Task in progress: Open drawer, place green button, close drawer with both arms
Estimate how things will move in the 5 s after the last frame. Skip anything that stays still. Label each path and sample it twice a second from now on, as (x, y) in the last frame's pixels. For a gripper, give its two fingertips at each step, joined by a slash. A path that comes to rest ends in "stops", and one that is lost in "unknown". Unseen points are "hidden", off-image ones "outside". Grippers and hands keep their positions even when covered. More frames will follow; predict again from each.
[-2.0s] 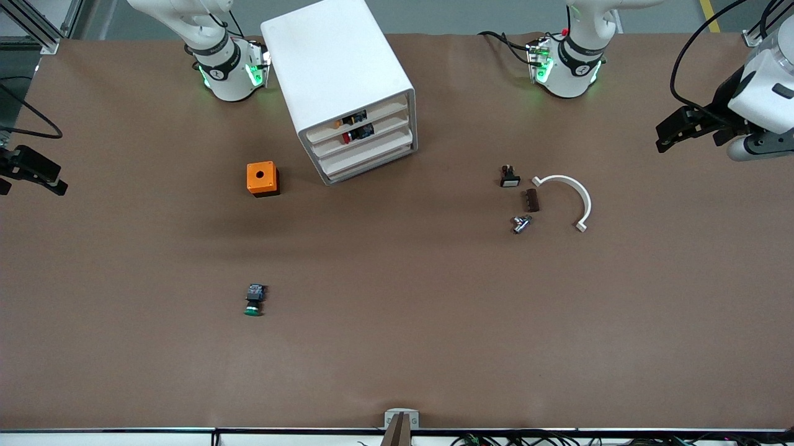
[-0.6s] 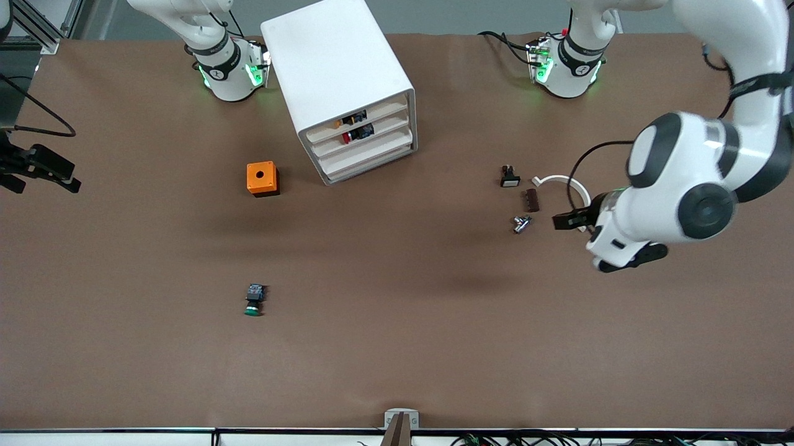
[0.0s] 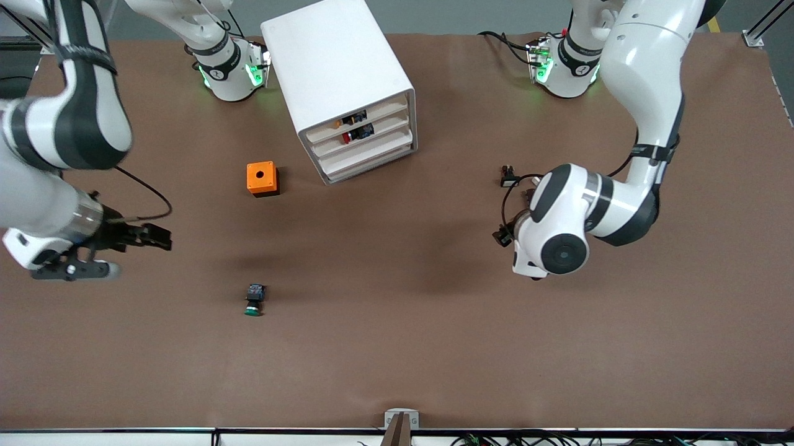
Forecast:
green push button: (254, 300) (254, 300) (254, 300) (254, 300) (251, 301) (249, 302) (245, 293) (269, 264) (318, 214) (362, 186) (378, 187)
white drawer: (359, 135) (359, 135) (359, 135) (359, 135) (359, 135) (359, 135) (359, 136) (364, 148) (372, 168) stops
robot's left gripper: (502, 225)/(531, 204) (455, 217)/(471, 188) (425, 201)/(428, 172) (400, 185)/(395, 161) (385, 168)/(380, 150) (378, 161)/(374, 147) (374, 153)/(373, 149) (383, 177)/(383, 173) (390, 199)/(389, 192) (400, 230)/(398, 202) (434, 252)/(433, 218)
robot's right gripper: (126, 247)/(168, 246) (214, 278)/(248, 284) (239, 289)/(270, 296) (243, 287)/(271, 292) (249, 289)/(266, 293) (248, 292)/(261, 295) (244, 278)/(258, 284) (273, 246)/(286, 255) (328, 195)/(339, 207) (373, 173)/(381, 186) (384, 177)/(390, 190)

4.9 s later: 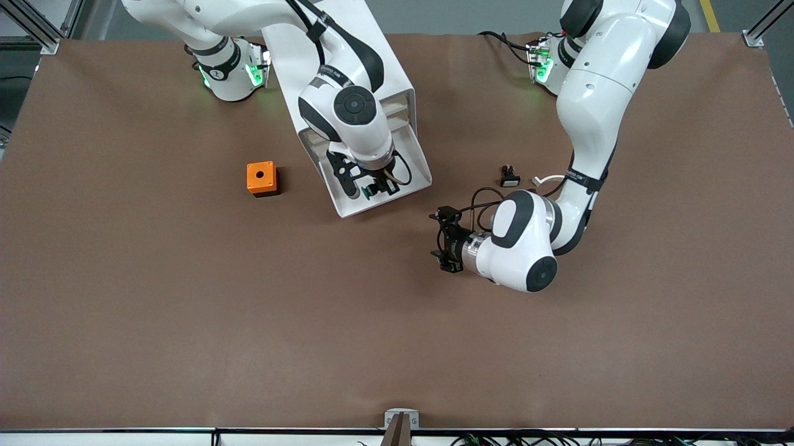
green push button: (377, 187) (381, 190) (381, 189) (381, 188) (381, 188) (379, 185) hidden hidden hidden (363, 146) (363, 146)
white drawer: (372, 168) (372, 168) (372, 168) (372, 168) (372, 168) (371, 165) (367, 156) (362, 144) (359, 135) stops
robot's left gripper: (432, 250)/(431, 217) (451, 262)/(461, 227) (467, 247)/(492, 220) (444, 250)/(474, 233) (400, 241)/(430, 230) (378, 218)/(407, 208) (360, 195)/(389, 184) (347, 171)/(376, 160) (349, 165)/(377, 152) (403, 223)/(432, 200) (547, 242)/(581, 217)
robot's right gripper: (383, 176)/(390, 189) (385, 176)/(394, 194) (356, 182)/(374, 212) (268, 196)/(298, 223) (150, 218)/(191, 232) (75, 208)/(122, 213) (55, 188)/(101, 195) (52, 183)/(101, 189) (38, 180)/(90, 186) stops

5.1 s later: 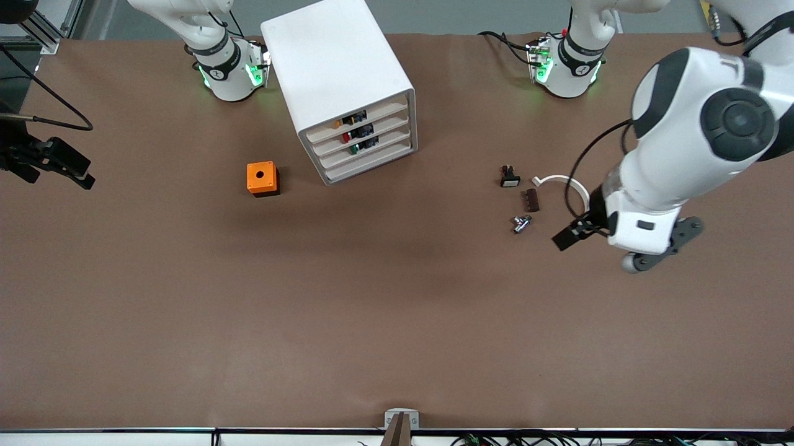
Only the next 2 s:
robot's left gripper: (564, 243)/(599, 218) (652, 217)/(693, 192) (650, 204)/(697, 187) (657, 192)/(707, 177) (665, 173)/(716, 162)

